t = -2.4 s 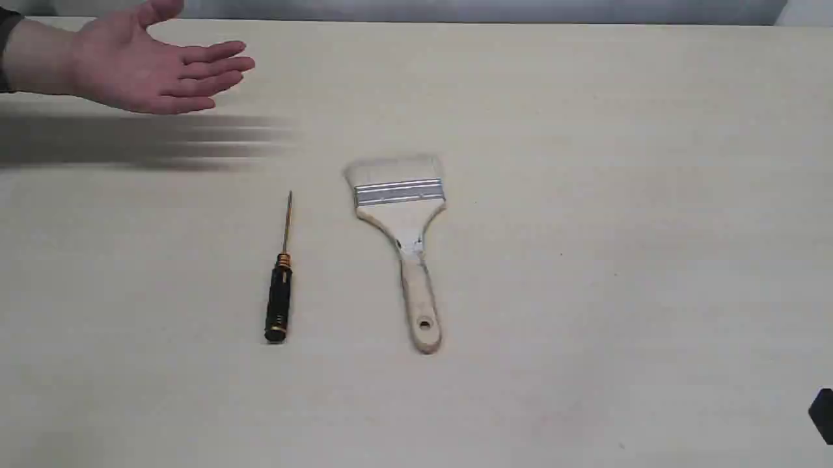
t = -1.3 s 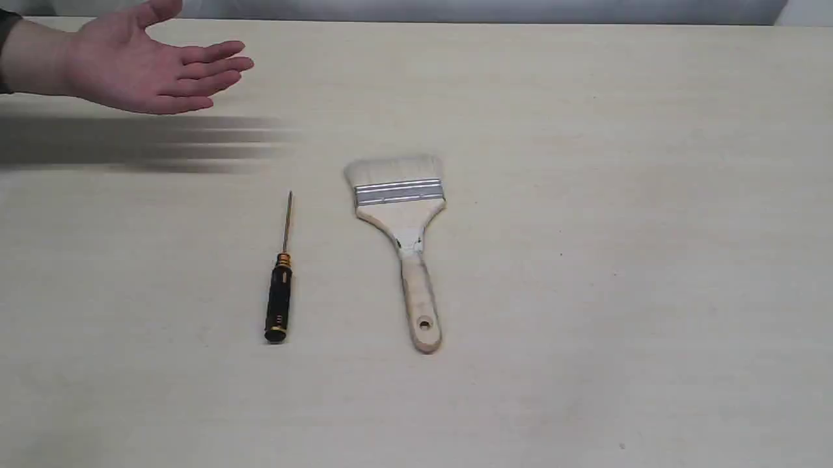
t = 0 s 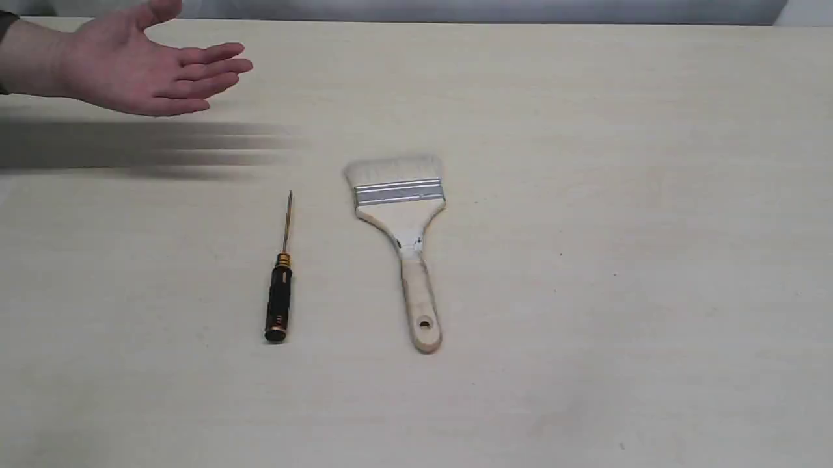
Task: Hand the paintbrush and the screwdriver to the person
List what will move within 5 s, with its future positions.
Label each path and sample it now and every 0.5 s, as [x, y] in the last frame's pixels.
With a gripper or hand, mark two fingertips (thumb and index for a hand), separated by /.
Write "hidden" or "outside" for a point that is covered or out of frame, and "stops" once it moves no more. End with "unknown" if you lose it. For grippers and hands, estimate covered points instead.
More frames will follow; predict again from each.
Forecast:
wooden paintbrush: [406, 239] [406, 239] [406, 239] [406, 239] [406, 239] [406, 239] [406, 239] [406, 239] [388, 237] [381, 192] [329, 115]
person's hand: [178, 4]/[242, 47] [176, 5]/[239, 48] [181, 7]/[244, 50] [188, 9]/[251, 53] [191, 12]/[254, 57] [186, 5]/[250, 51] [184, 1]/[249, 42] [185, 0]/[250, 38] [187, 1]/[252, 42] [193, 3]/[257, 44] [200, 10]/[264, 54]
robot's right gripper: outside outside outside [407, 68]/[421, 61] [394, 111]/[460, 79] [351, 208]/[410, 183] [355, 244]/[411, 224] [383, 257]/[436, 241] [374, 259]/[411, 248] [381, 253]/[415, 241] [313, 103]/[354, 97]

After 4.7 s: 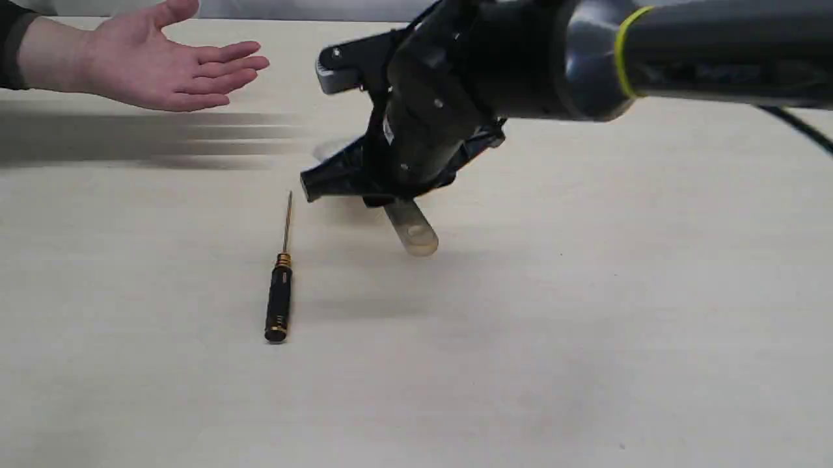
wooden paintbrush: [377, 172] [287, 66] [229, 45] [189, 66] hidden hidden hidden hidden hidden hidden hidden
black and gold screwdriver: [281, 277] [281, 277] [281, 277] [281, 277] [281, 277] [281, 277] [281, 277] [278, 276] [246, 273] [198, 252] [166, 209]
person's hand: [195, 4]/[259, 45] [205, 15]/[268, 61] [217, 23]/[276, 80] [230, 29]/[283, 101] [168, 39]/[221, 109] [94, 50]/[148, 114] [20, 61]/[75, 120] [190, 13]/[263, 56] [236, 35]/[285, 102] [218, 60]/[267, 134] [179, 98]/[239, 170]
robot's right gripper: [366, 196]/[402, 186] [249, 28]/[291, 25] [178, 79]/[215, 68] [222, 131]/[268, 114] [232, 147]/[287, 133] [254, 217]/[304, 203] [250, 275]/[296, 256] [251, 296]/[296, 281] [263, 300]/[283, 292] [82, 190]/[110, 176] [156, 138]/[179, 129]

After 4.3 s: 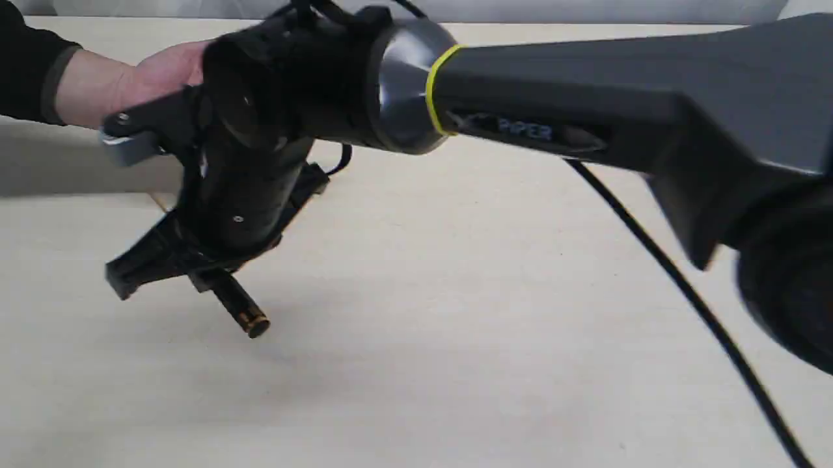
black and gold screwdriver: [213, 272] [181, 229] [148, 186] [72, 175] hidden hidden hidden hidden hidden hidden hidden
person's hand: [237, 43]/[280, 117] [197, 80]/[252, 153] [158, 118]/[225, 189] [56, 162]/[131, 224] outside outside outside outside outside outside outside
robot's right gripper: [196, 290]/[219, 277] [86, 103]/[114, 93] [166, 176]/[215, 154] [261, 77]/[267, 74] [398, 112]/[405, 108] [574, 154]/[579, 150] [780, 73]/[786, 69] outside outside outside outside

